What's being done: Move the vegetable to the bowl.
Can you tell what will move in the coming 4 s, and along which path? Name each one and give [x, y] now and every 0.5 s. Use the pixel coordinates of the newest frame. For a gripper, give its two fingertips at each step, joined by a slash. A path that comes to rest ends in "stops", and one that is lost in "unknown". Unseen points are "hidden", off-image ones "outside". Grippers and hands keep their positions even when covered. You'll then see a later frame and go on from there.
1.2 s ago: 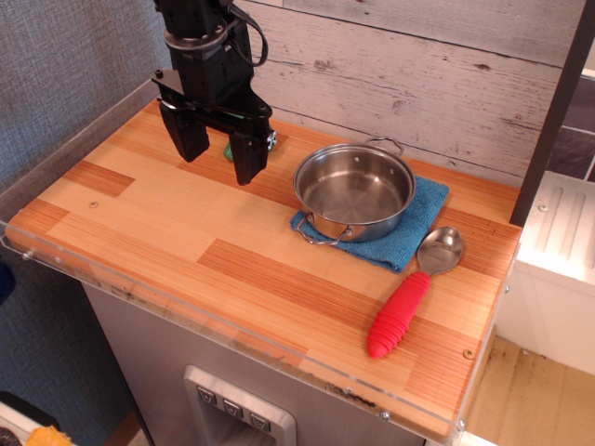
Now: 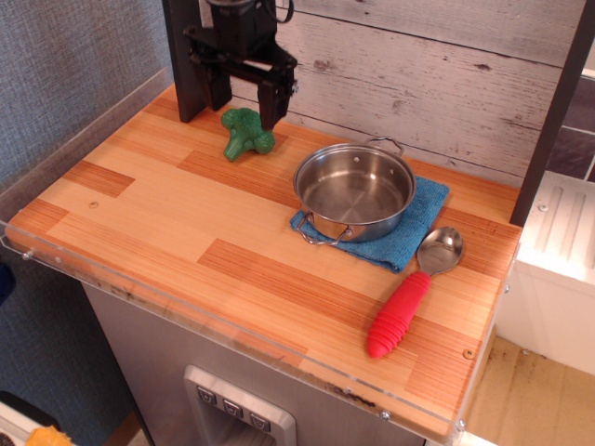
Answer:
green toy broccoli: [247, 133] [247, 133] [247, 129] [244, 123] [249, 115] [264, 114] [309, 147] [354, 180] [351, 183]
black robot gripper: [218, 109]/[269, 129] [215, 116]/[264, 134] [214, 118]/[261, 133] [216, 113]/[258, 126] [222, 103]/[264, 116] [236, 97]/[281, 111] [278, 110]/[329, 130] [320, 123]/[377, 148] [311, 106]/[372, 134]

